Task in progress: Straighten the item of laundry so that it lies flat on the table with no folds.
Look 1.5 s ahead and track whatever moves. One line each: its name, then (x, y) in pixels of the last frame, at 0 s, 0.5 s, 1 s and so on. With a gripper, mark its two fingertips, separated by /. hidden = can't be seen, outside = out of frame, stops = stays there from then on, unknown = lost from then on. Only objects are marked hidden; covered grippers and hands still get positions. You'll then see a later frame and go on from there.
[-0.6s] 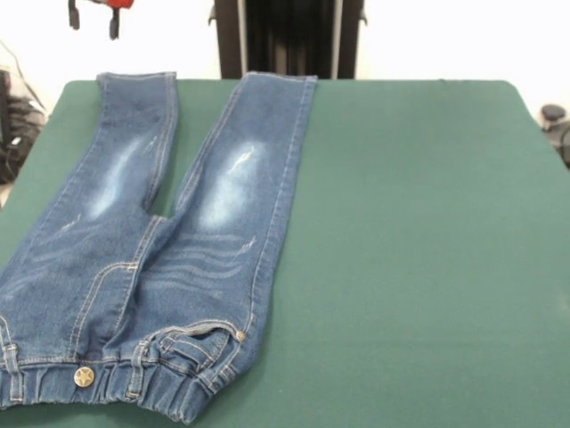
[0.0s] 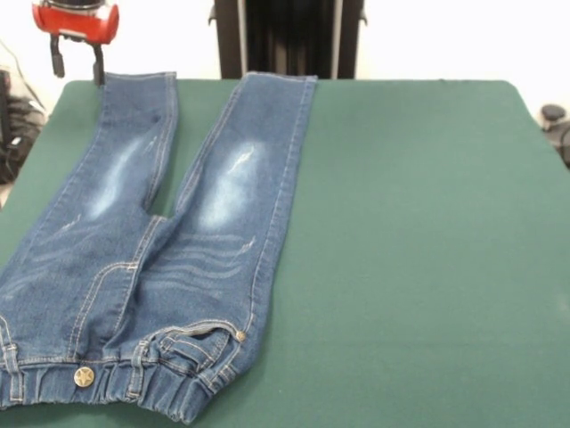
red robot gripper: (60, 77)/(100, 85) (72, 87)/(117, 92) (70, 78)/(120, 83) (56, 61)/(110, 67)

